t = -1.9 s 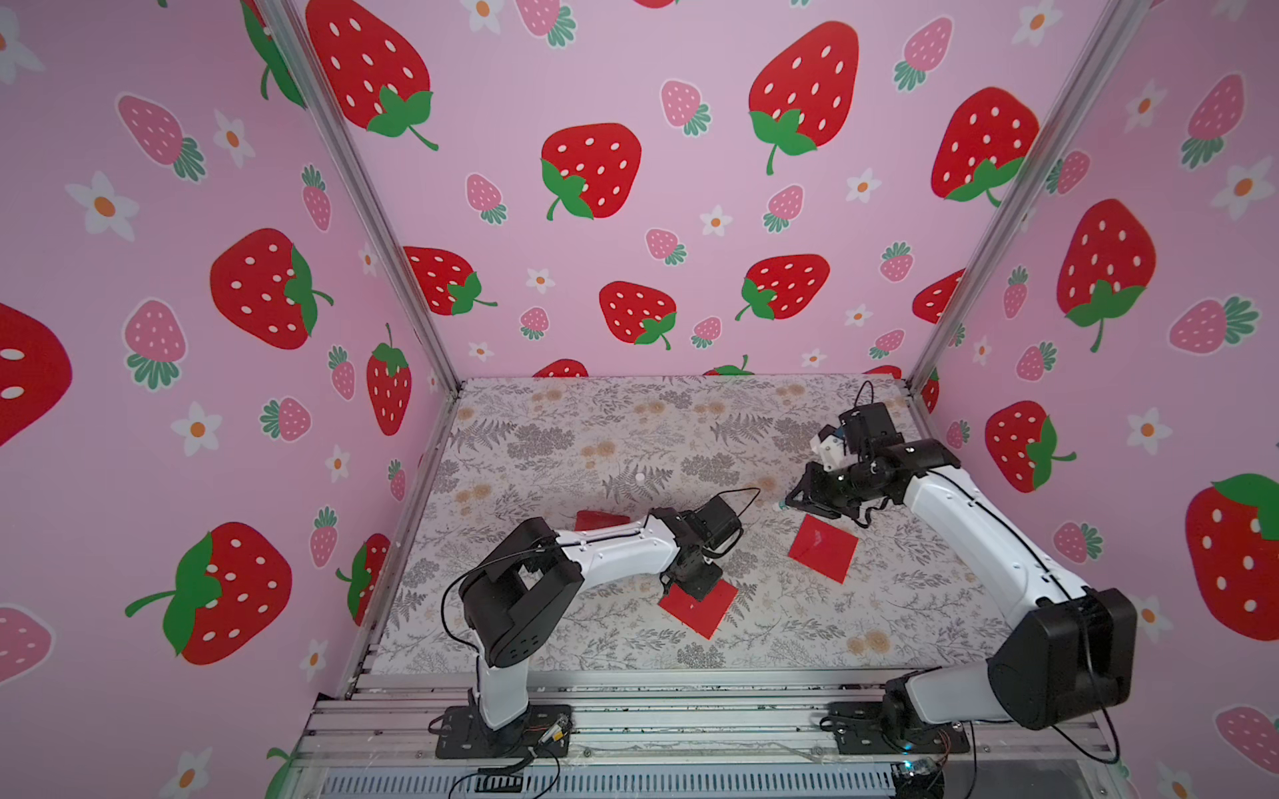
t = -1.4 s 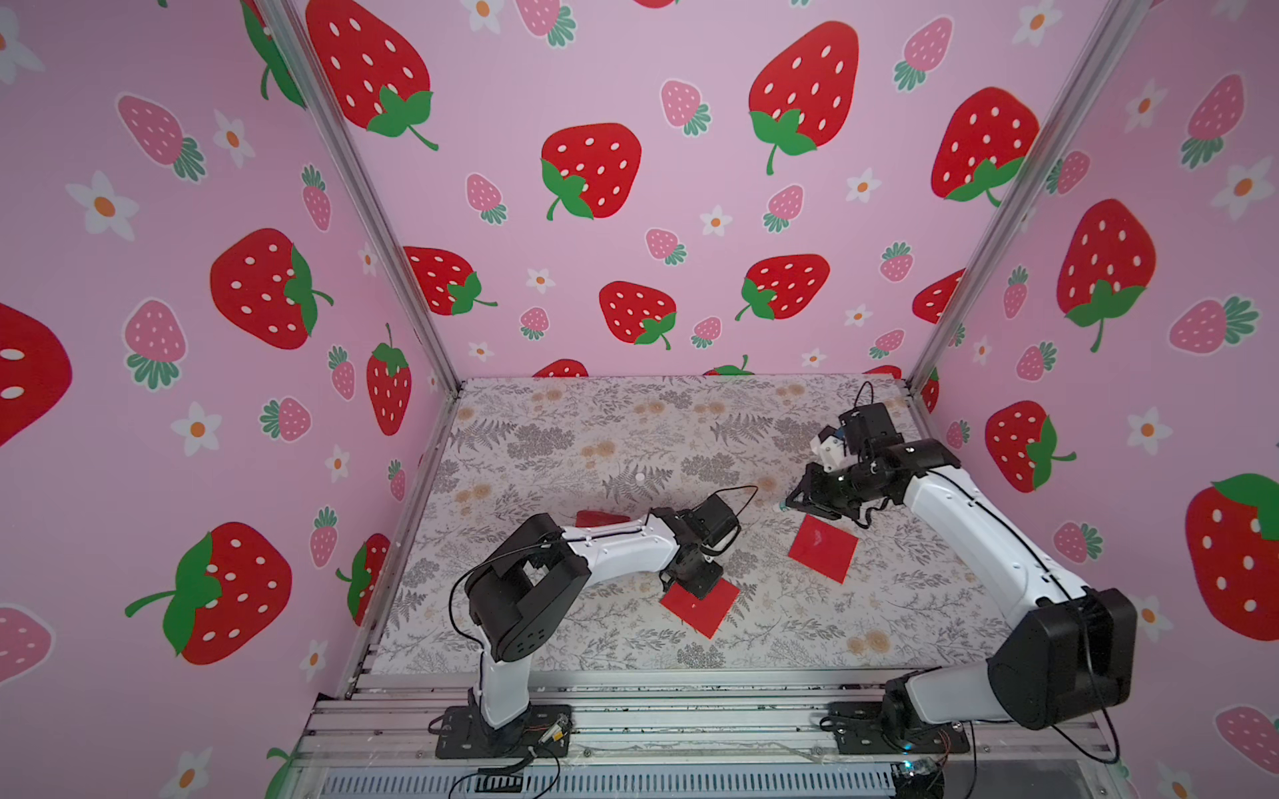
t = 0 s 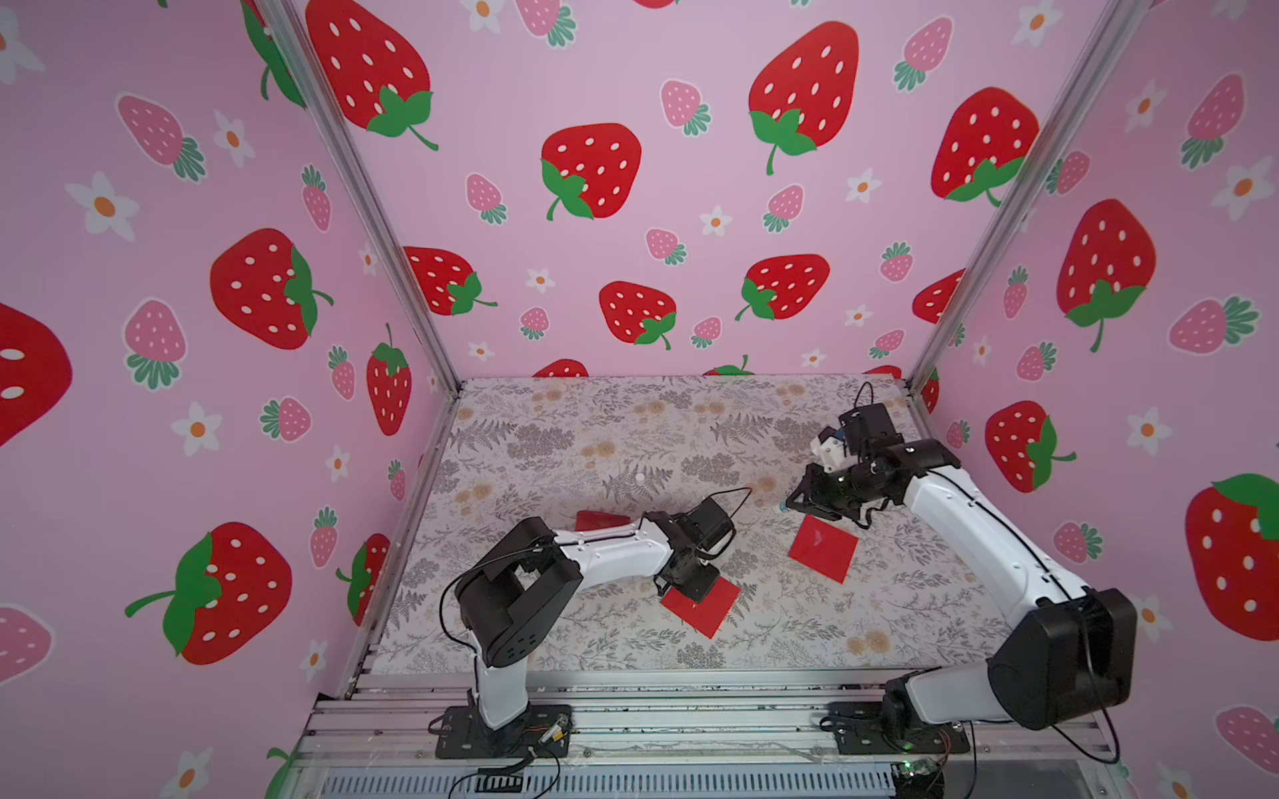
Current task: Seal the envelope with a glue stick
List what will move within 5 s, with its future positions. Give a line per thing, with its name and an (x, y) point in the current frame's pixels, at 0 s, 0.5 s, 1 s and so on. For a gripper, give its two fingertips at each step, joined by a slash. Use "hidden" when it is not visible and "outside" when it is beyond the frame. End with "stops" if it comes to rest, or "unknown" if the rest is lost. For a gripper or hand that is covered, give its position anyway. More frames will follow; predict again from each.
red envelope: (699, 603) (699, 603) (703, 602) (717, 595) (716, 593) (718, 593) (724, 590) (755, 591) stops
glue stick: (791, 501) (791, 501) (792, 501) (801, 500) (847, 492) (841, 494) stops
robot's left gripper: (693, 582)/(696, 584) (668, 595)/(687, 613) (653, 604)/(686, 634) (699, 566)/(726, 590) (719, 553)/(744, 577) (678, 601)/(710, 614) (695, 610)/(725, 611) (729, 581)/(757, 582) (681, 544)/(709, 545) (561, 543)/(593, 532) (598, 548)/(627, 540)
robot's right gripper: (789, 500)/(796, 504) (788, 501)/(796, 504) (788, 501)/(795, 505) (794, 500)/(801, 503) (846, 491)/(853, 496) (837, 494)/(845, 499) stops

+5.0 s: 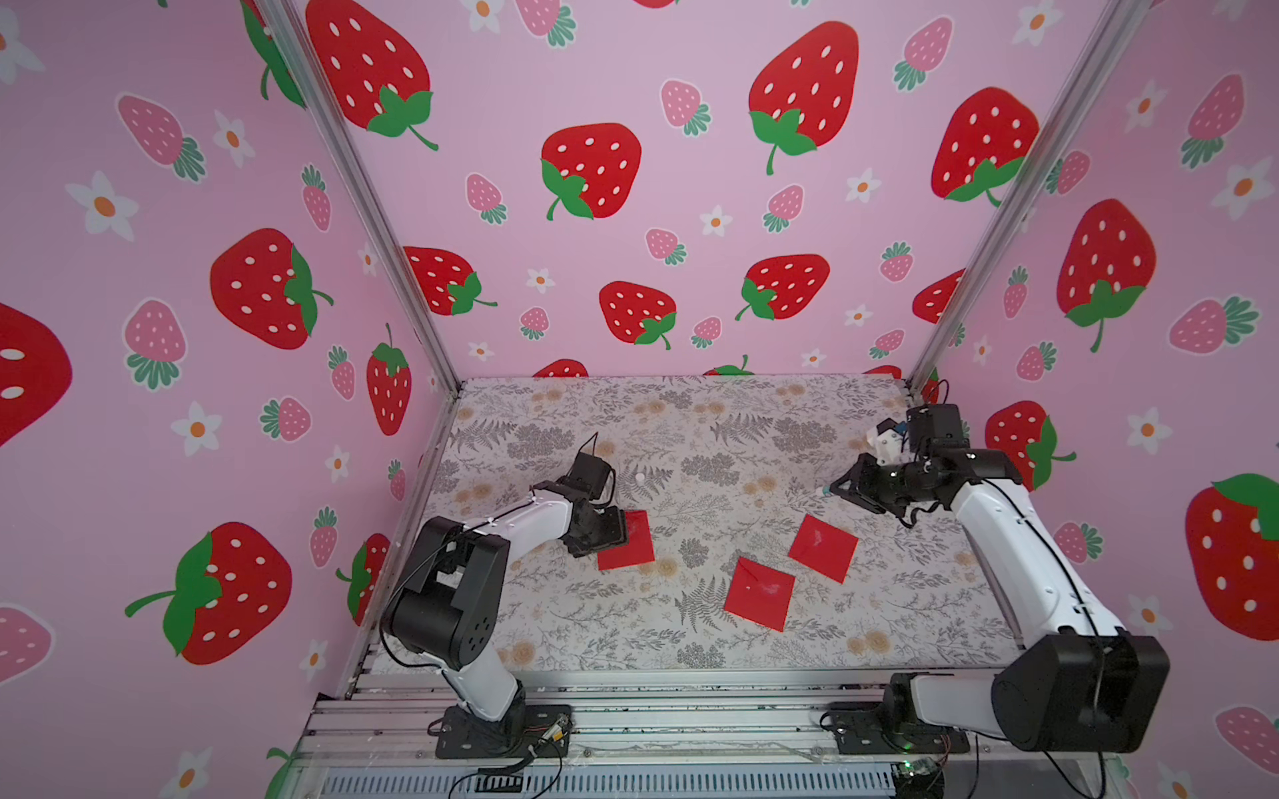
red envelope: (624, 539) (652, 535) (658, 533) (666, 532) (677, 531) (689, 530) (700, 530) stops
glue stick: (833, 487) (832, 486) (831, 482) (821, 480) (804, 481) (762, 490) (721, 499) (697, 505) stops
robot's left gripper: (598, 548)/(626, 540) (632, 553)/(659, 552) (621, 527)/(638, 529) (627, 533)/(632, 534) (656, 541)/(657, 541) (682, 545)/(682, 545) stops
robot's right gripper: (834, 487)/(841, 492) (832, 485)/(839, 489) (832, 481)/(839, 486) (829, 477)/(836, 482) (802, 479)/(810, 483) (751, 495)/(759, 496) (715, 503)/(723, 502) (708, 508)/(716, 507) (707, 510)/(715, 508) (695, 513)/(703, 512) (699, 515)/(706, 514)

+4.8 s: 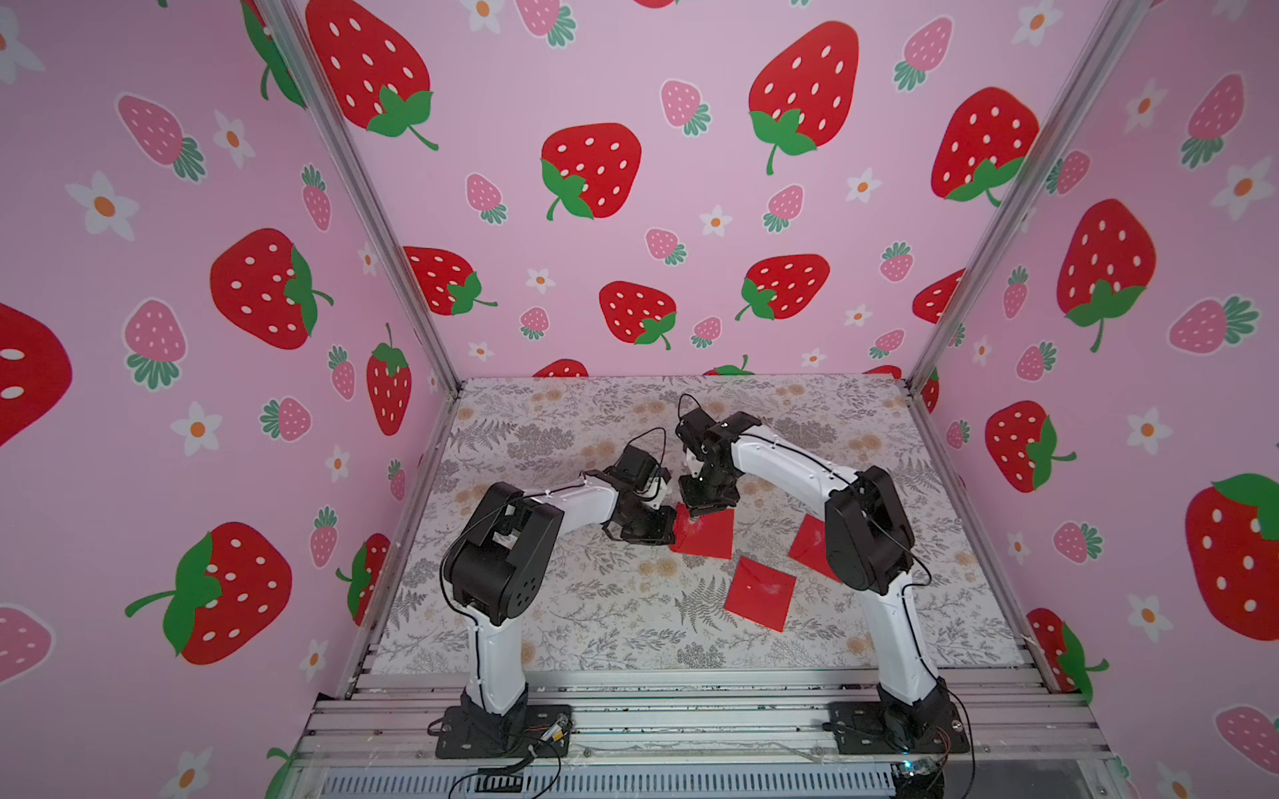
robot's right gripper: (696, 513)/(704, 512) (715, 511)/(723, 510) (693, 517)/(701, 516) (715, 516)/(724, 514) (703, 523)/(711, 521) (718, 522)/(726, 520) (704, 526)/(712, 524) (727, 525)/(735, 523) (707, 530)/(715, 530) (708, 532)/(716, 531) (717, 526)/(725, 525)

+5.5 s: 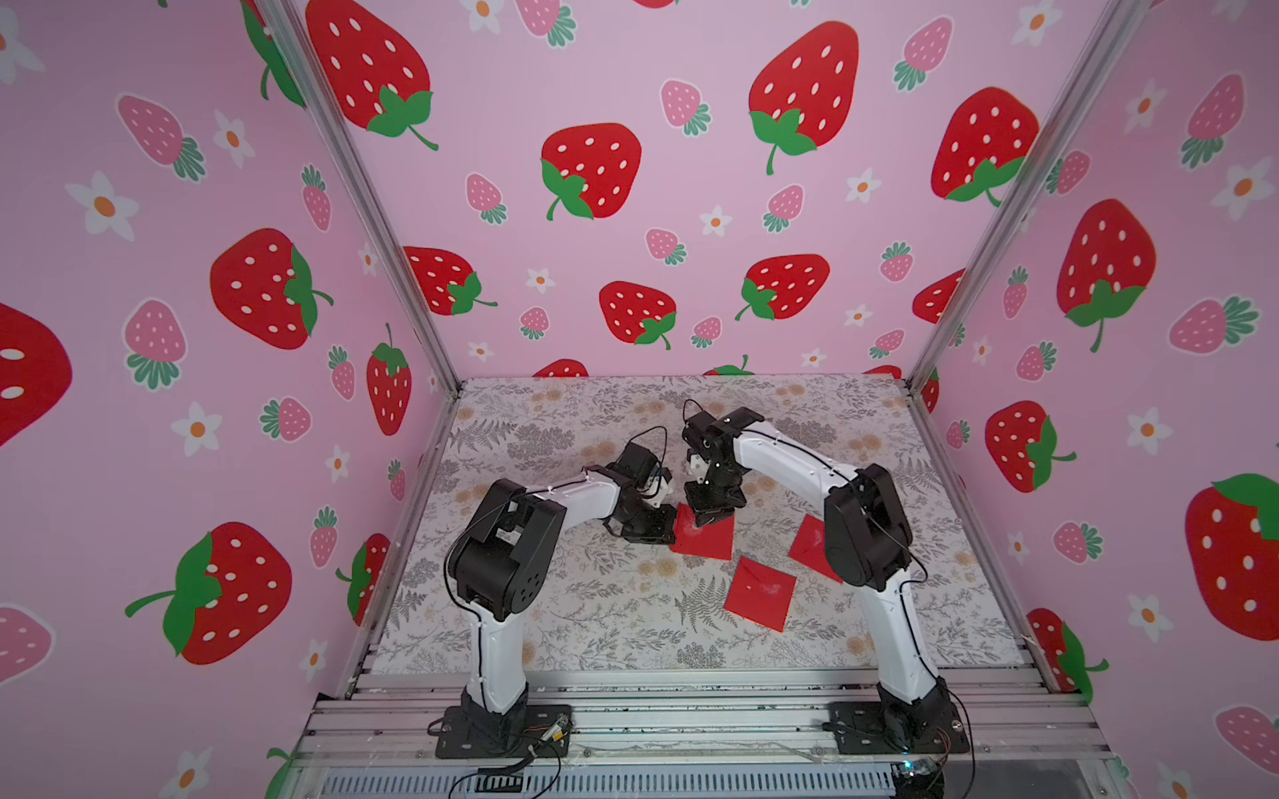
red envelope: (703, 531) (703, 531) (703, 531) (703, 531) (702, 531) (695, 533) (679, 538) stops
glue stick: (699, 513) (701, 511) (701, 509) (702, 508) (703, 505) (716, 501) (747, 495) (765, 491) stops
robot's left gripper: (674, 542)/(674, 542) (674, 542)/(674, 542) (674, 542)/(674, 542) (674, 542)/(674, 542) (674, 542)/(674, 542) (656, 544)/(656, 544) (635, 534)/(652, 536) (643, 531)/(650, 531) (645, 526)/(645, 526) (635, 527)/(635, 527) (644, 523)/(648, 524)
robot's right gripper: (717, 521)/(726, 519) (709, 521)/(717, 520) (705, 515)/(713, 515) (709, 514)/(717, 514) (699, 516)/(707, 517) (725, 484)/(732, 487) (758, 492)/(764, 496) stops

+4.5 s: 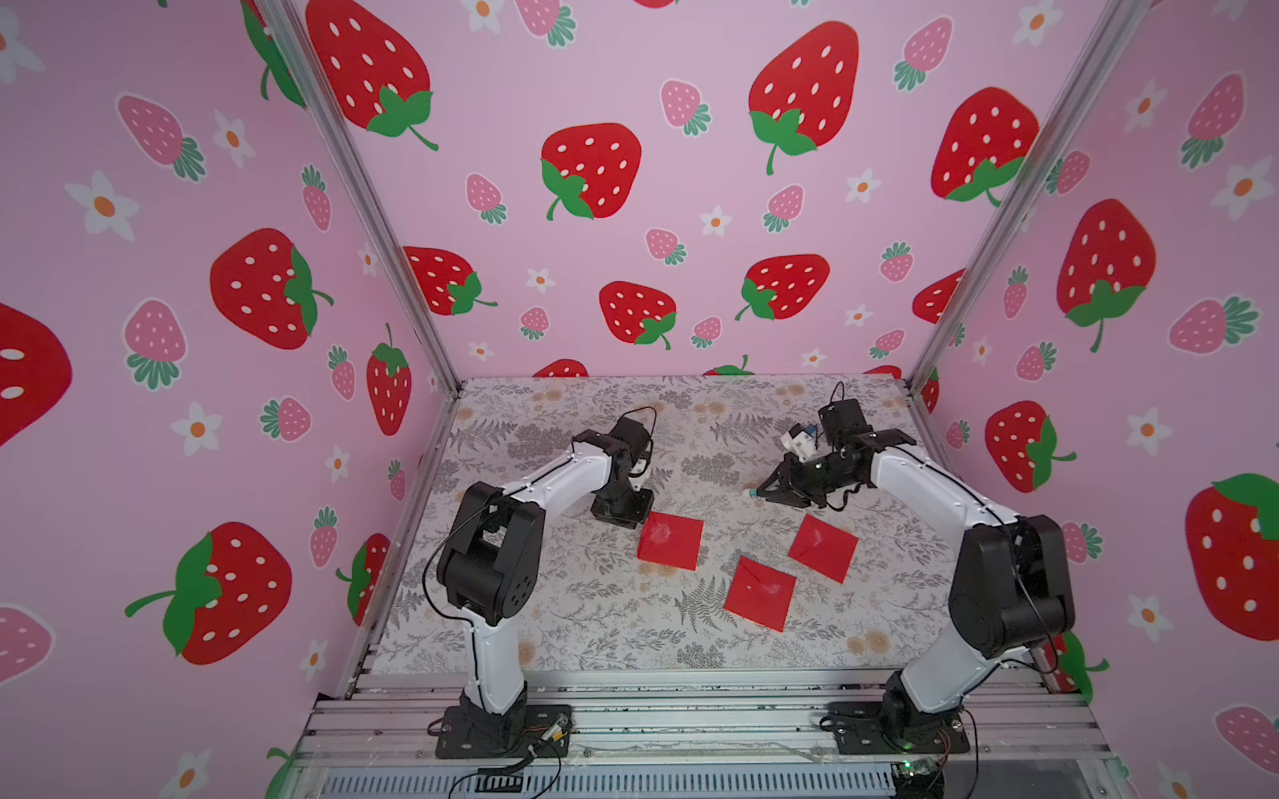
glue stick: (763, 491) (763, 491) (764, 492) (765, 493) (765, 493) (766, 493) (771, 492) (789, 488) stops
robot's left gripper: (635, 526)/(635, 526) (644, 524)/(648, 525) (643, 525)/(643, 526) (638, 524)/(638, 524) (656, 538)/(661, 539) (656, 528)/(667, 532) (655, 523)/(663, 526) (652, 527)/(660, 528) (651, 532)/(658, 534) (656, 536)/(657, 536) (639, 533)/(640, 533)
robot's right gripper: (761, 489)/(766, 493) (761, 490)/(767, 494) (761, 491)/(767, 495) (762, 492)/(768, 496) (763, 493)/(768, 497) (763, 495)/(769, 499) (766, 492)/(773, 495) (783, 488)/(790, 491) (796, 485)/(803, 488) stops

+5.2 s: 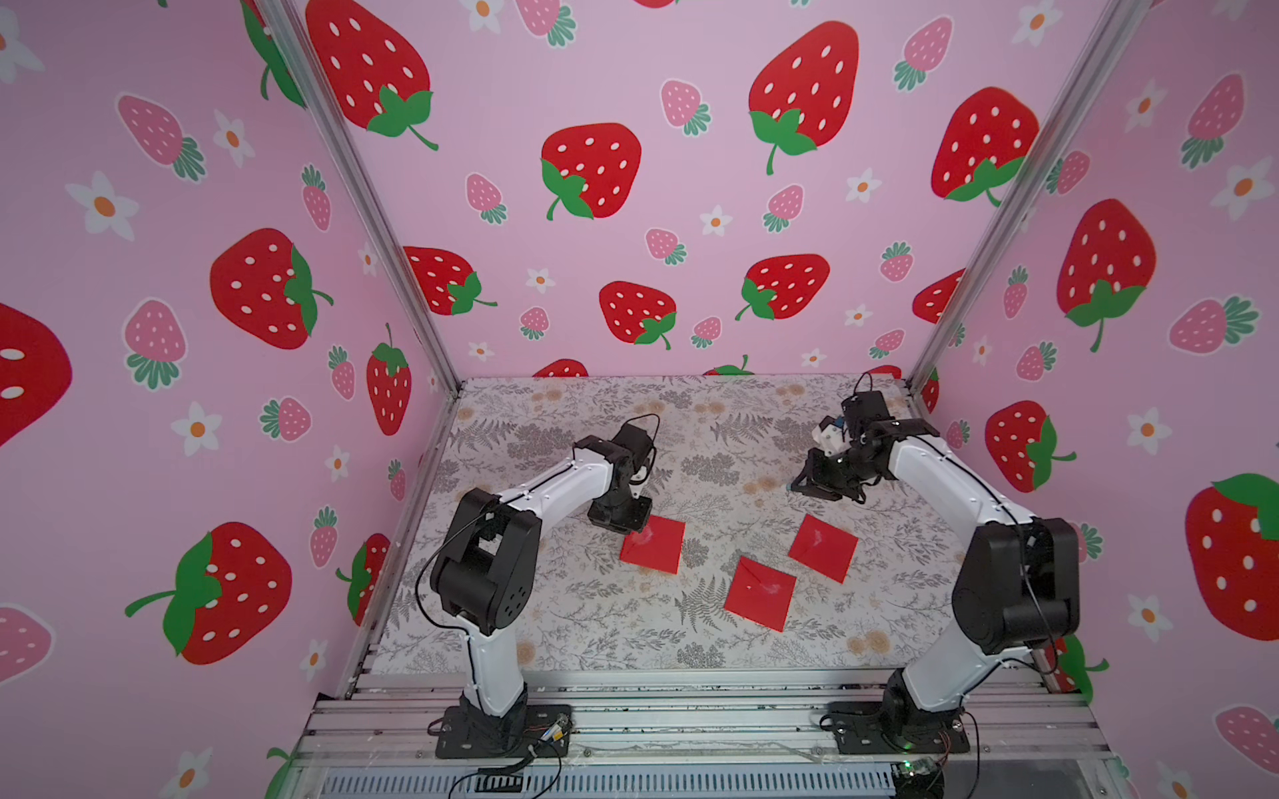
robot's left gripper: (630, 532)/(630, 532) (640, 538)/(640, 538) (654, 539)/(654, 539) (661, 538)/(673, 541) (661, 540)/(668, 541) (659, 540)/(662, 541) (657, 543)/(661, 545) (658, 545)/(662, 547) (652, 538)/(657, 541) (649, 551)/(652, 553) (648, 550)/(653, 553)
robot's right gripper: (795, 486)/(802, 489) (792, 488)/(799, 491) (783, 496)/(790, 499) (776, 502)/(783, 505) (776, 506)/(783, 509) (779, 502)/(787, 504) stops

